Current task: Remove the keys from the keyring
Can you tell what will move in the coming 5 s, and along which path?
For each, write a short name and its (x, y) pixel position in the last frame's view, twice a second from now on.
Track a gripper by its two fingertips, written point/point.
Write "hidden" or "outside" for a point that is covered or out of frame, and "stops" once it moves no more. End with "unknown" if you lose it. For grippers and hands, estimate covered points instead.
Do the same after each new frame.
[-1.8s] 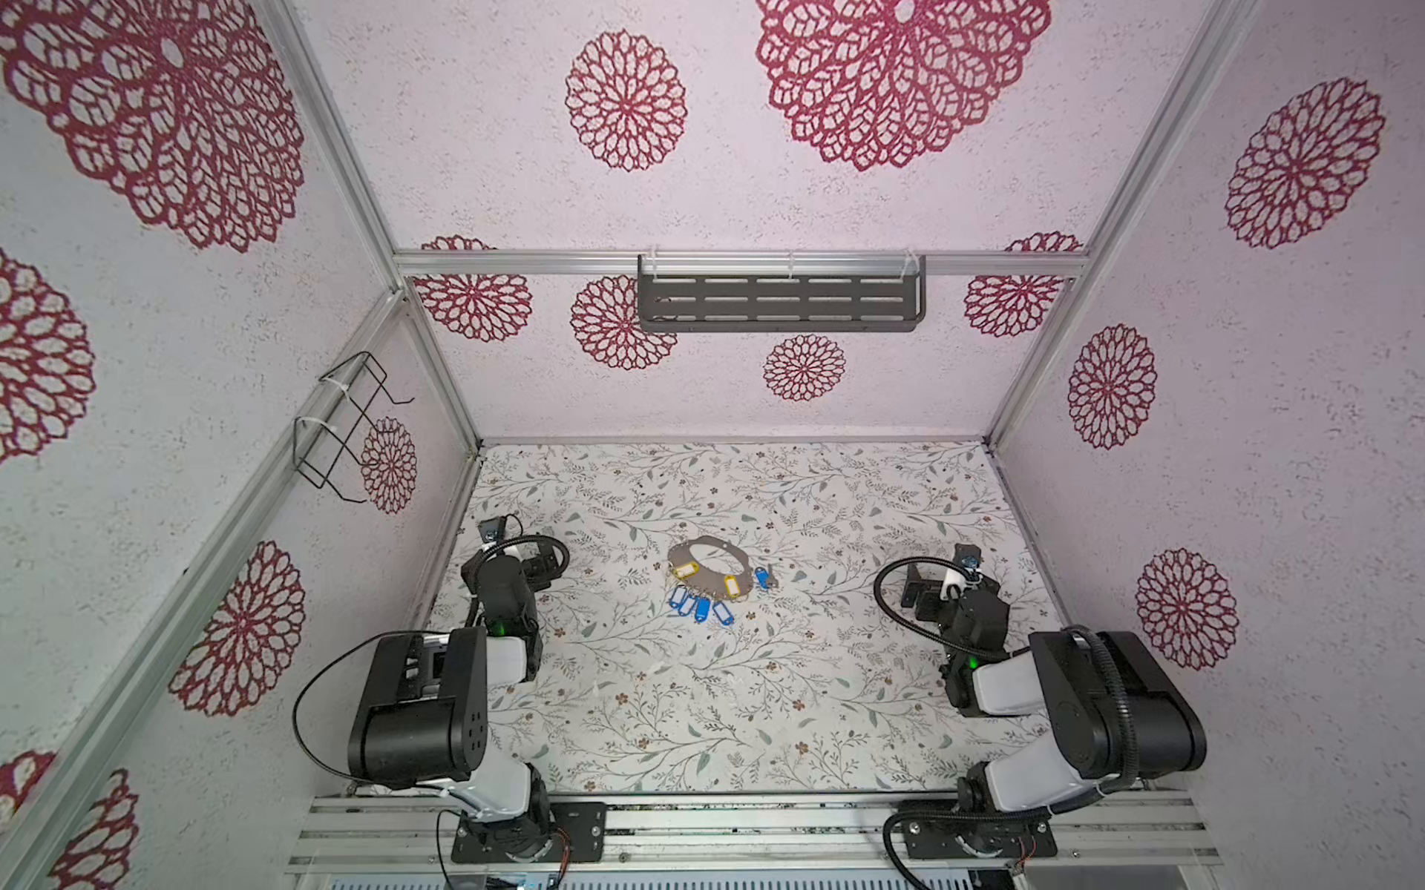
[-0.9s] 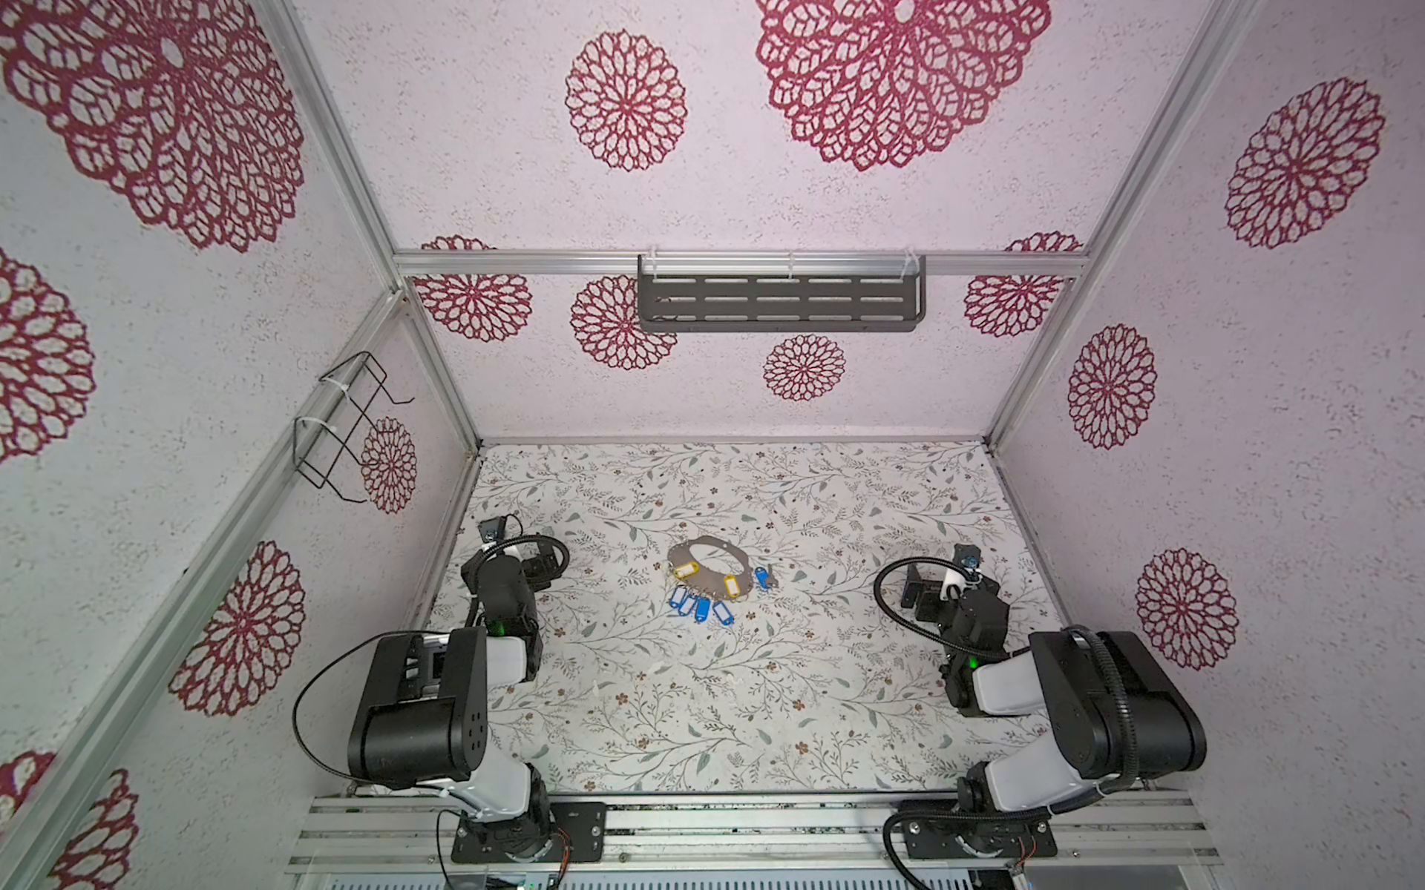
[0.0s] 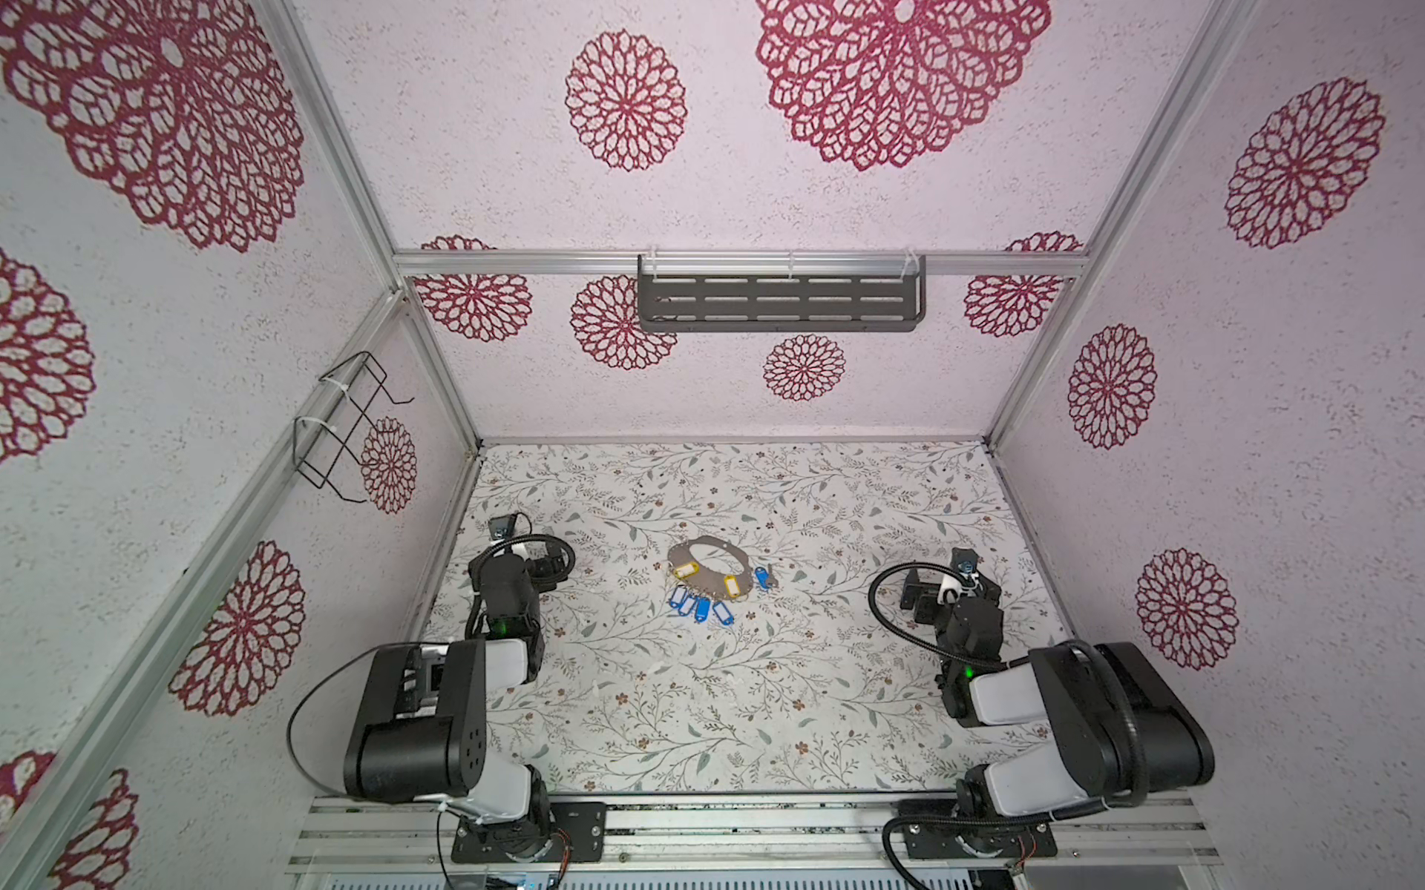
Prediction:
left gripper: (539, 565)/(566, 561) (592, 514)/(612, 503) (581, 554)/(601, 565) (641, 501)/(657, 523) (705, 547)/(722, 544) (737, 580)/(755, 568) (741, 590)/(759, 578) (744, 592)/(760, 582) (747, 593)/(760, 586) (750, 589)/(757, 585) (750, 577)/(756, 574)
right gripper: (902, 599)/(913, 574) (924, 547)/(948, 503) (864, 601)/(877, 576) (837, 590)/(848, 563) (848, 594)/(861, 571) (857, 599)/(870, 577) stops

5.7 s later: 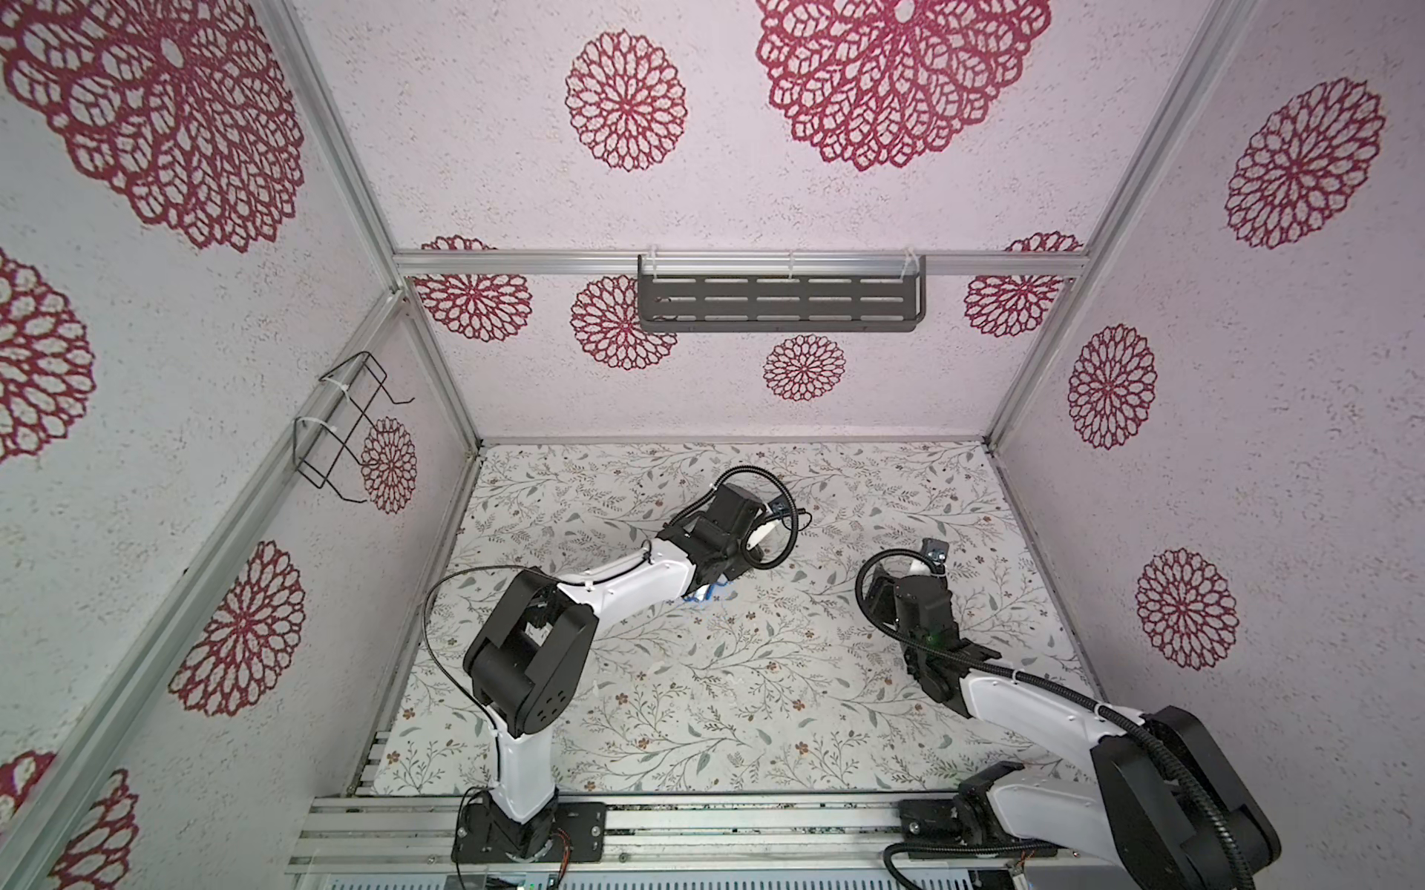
large metal keyring with blue and yellow tagged keys: (715, 563) (741, 567) (753, 599) (793, 583) (766, 578) (763, 582) (770, 576) (773, 574) (764, 574) (764, 578) (781, 578)
left gripper: (750, 561)/(755, 558) (752, 563)/(756, 561) (757, 554)/(759, 558) (779, 550)/(779, 554) (779, 545)/(779, 550) stops
right gripper: (866, 599)/(880, 574) (841, 585)/(850, 567) (826, 567)/(830, 556) (813, 567)/(819, 556) (795, 570)/(804, 558) (786, 576)/(799, 562) (799, 583)/(828, 567) (786, 574)/(810, 556) (784, 563)/(804, 543) (786, 551)/(805, 532) (786, 544)/(796, 534)

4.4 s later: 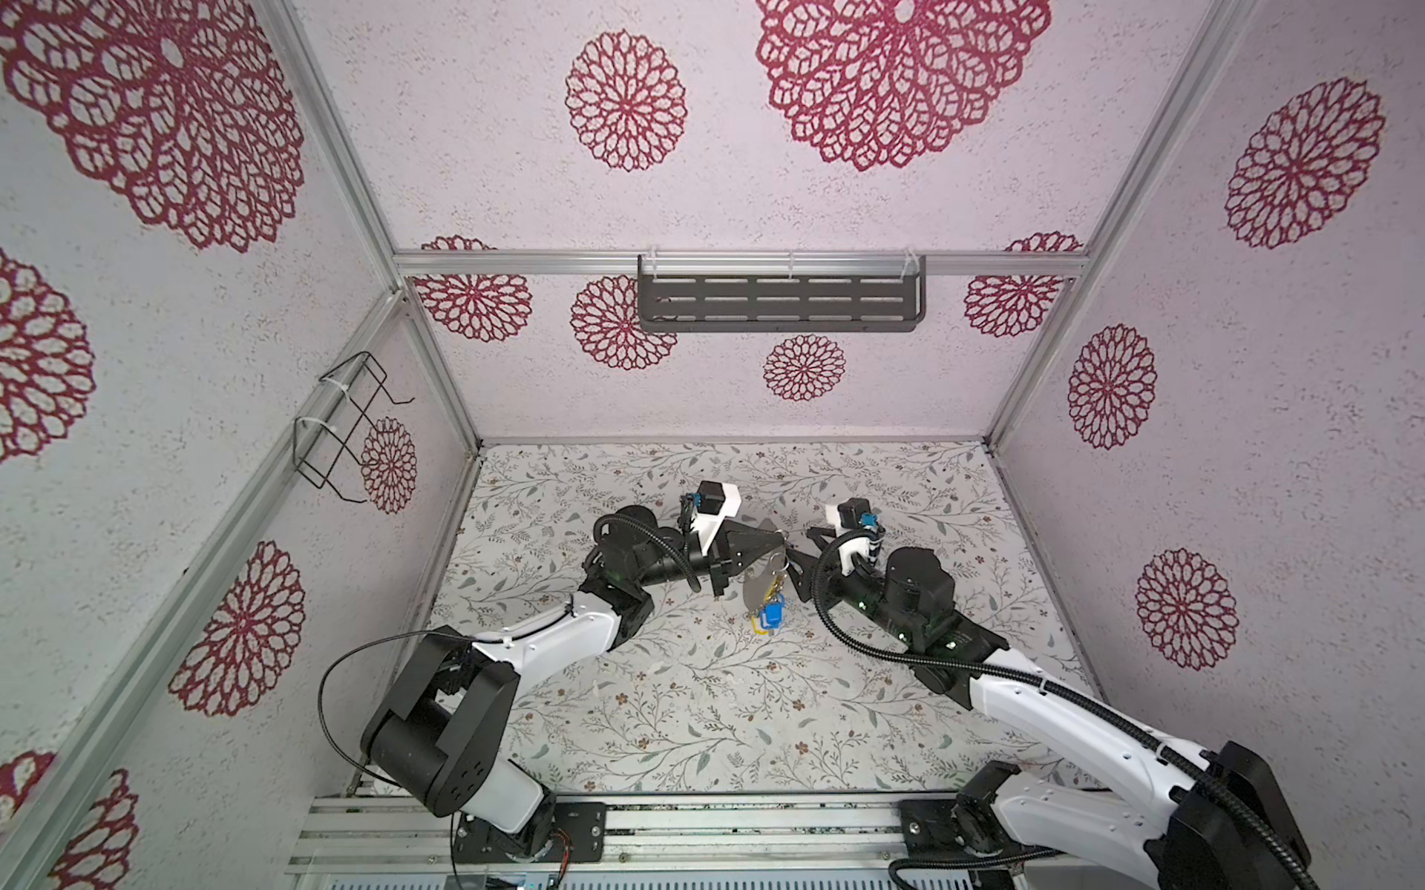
large metal keyring with blue and yellow tagged keys: (762, 578) (779, 578) (773, 569) (765, 574) (758, 581) (744, 586) (784, 605) (793, 608) (795, 607) (782, 604) (760, 592)
left gripper: (784, 534)/(784, 538) (782, 538)/(782, 542) (774, 540)/(774, 544) (773, 547)/(773, 551) (779, 550)/(779, 554) (777, 554)/(777, 558) (776, 554)/(776, 558) (767, 548)/(767, 552) (743, 537)/(743, 548) (694, 535)/(694, 560) (684, 524)/(684, 547)
right gripper: (786, 552)/(806, 532) (786, 545)/(797, 534) (795, 552)/(809, 542) (787, 573)/(809, 557) (770, 583)/(797, 558) (771, 575)/(790, 550) (778, 561)/(782, 554) (792, 566)/(796, 560) (796, 567)/(800, 562) (795, 578)/(800, 574) (781, 559)/(785, 555)

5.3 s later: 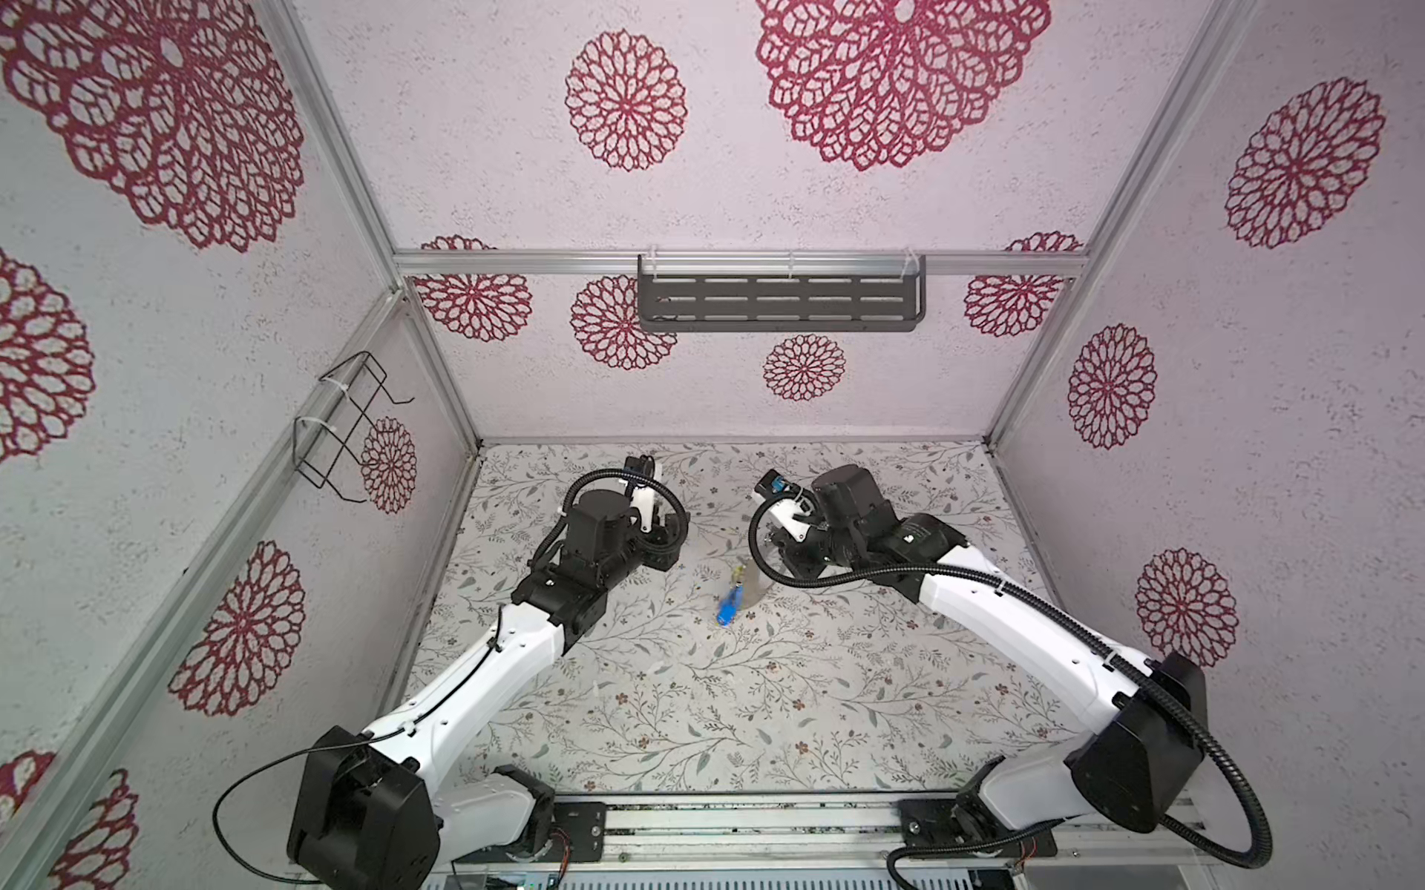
large metal keyring with blue and yellow tagged keys: (748, 585) (793, 570) (760, 563) (744, 556) (750, 565) stops
left gripper: (679, 518)/(679, 541) (706, 522)/(702, 539) (721, 546)/(725, 554) (733, 570)/(751, 569) (747, 553)/(767, 557) (717, 516)/(746, 543) (705, 498)/(729, 524) (726, 501)/(741, 520) (751, 510)/(760, 525) (762, 512)/(762, 525) (762, 518)/(764, 529)
right gripper: (773, 550)/(777, 545) (782, 549)/(787, 544) (771, 541)/(776, 537) (773, 533)/(778, 528) (776, 533)/(781, 528) (775, 528)/(780, 524) (763, 527)/(766, 523) (759, 524)/(761, 520) stops

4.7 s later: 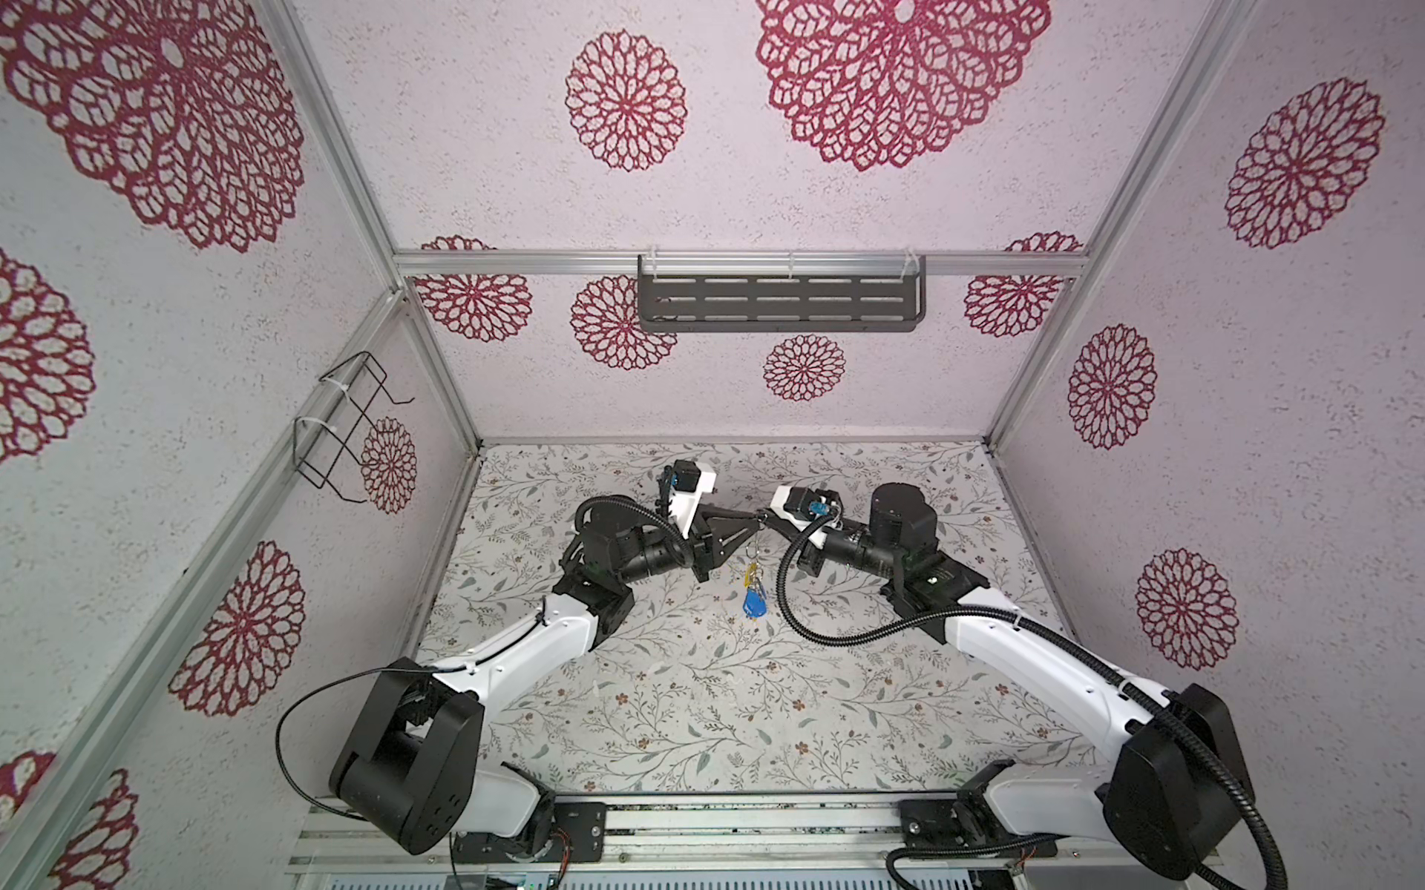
large metal keyring with blue and yellow tagged keys: (753, 567) (757, 565) (763, 570) (767, 574) (760, 568) (774, 579) (758, 579) (739, 578) (725, 576) (734, 593) (733, 595)
left gripper: (762, 514)/(762, 525) (762, 521)/(766, 532) (759, 524)/(760, 530) (759, 521)/(759, 525) (763, 522)/(763, 527) (758, 531)/(758, 535) (749, 538)/(749, 542) (750, 546)/(750, 551) stops
right gripper: (759, 516)/(762, 512) (755, 512)/(757, 507) (758, 519)/(760, 515) (763, 523)/(766, 518) (768, 528)/(770, 523) (764, 534)/(767, 529) (760, 547)/(764, 543) (790, 550)/(798, 541) (792, 564)/(803, 552) (772, 579)/(787, 559) (744, 577)/(760, 553)

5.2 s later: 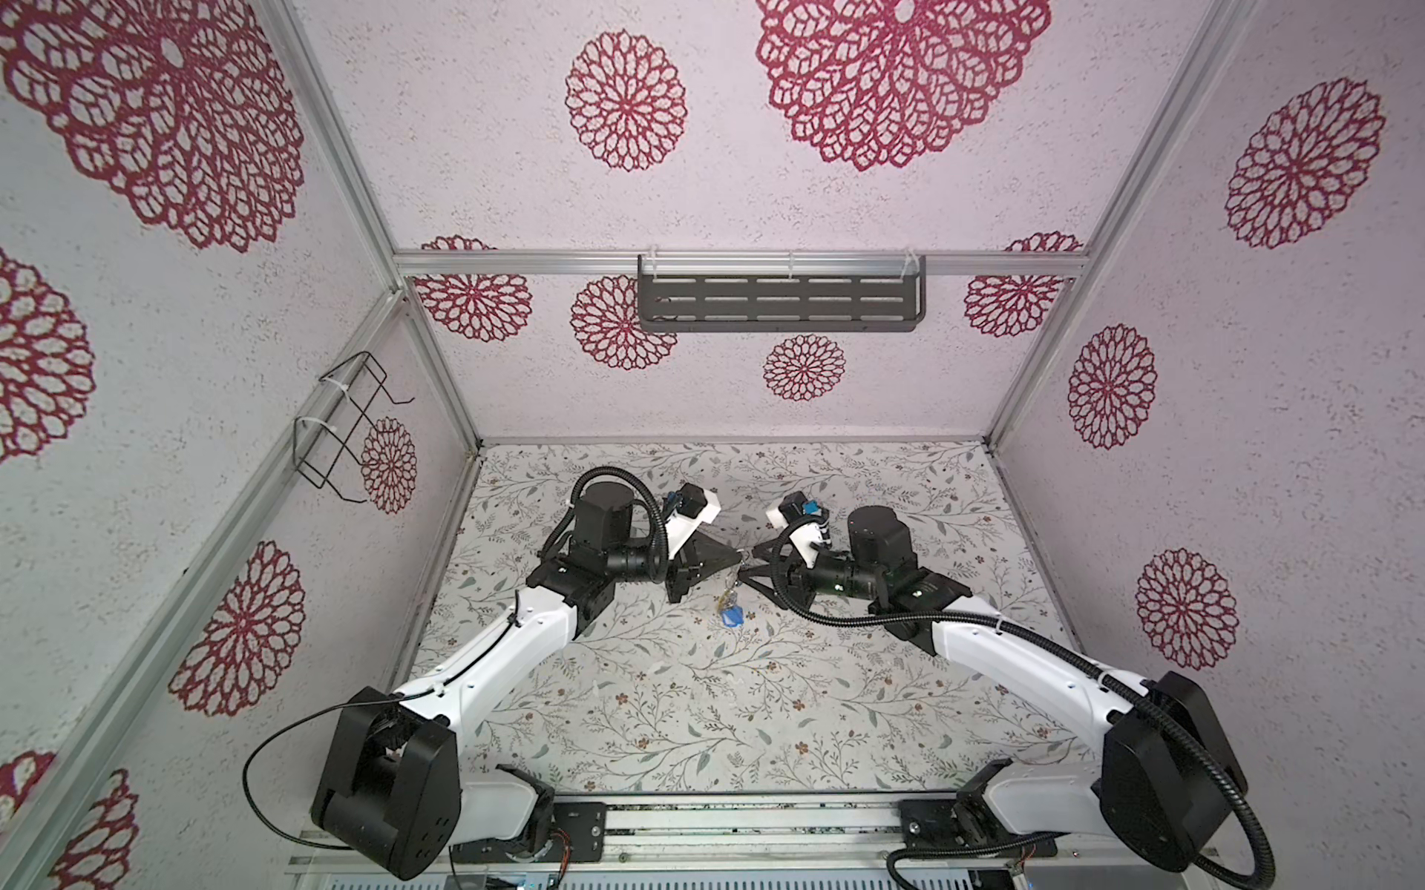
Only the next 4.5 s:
large metal keyring with blue and yellow tagged keys: (726, 587) (715, 581) (745, 598) (749, 588) (772, 594) (753, 592) (741, 588) stops
right gripper: (737, 574)/(753, 550) (735, 574)/(746, 556) (752, 565)/(756, 558) (764, 561)/(766, 555) (766, 553)/(768, 549) (755, 551)/(757, 546) (748, 550)/(750, 545) (752, 546)/(754, 542) stops

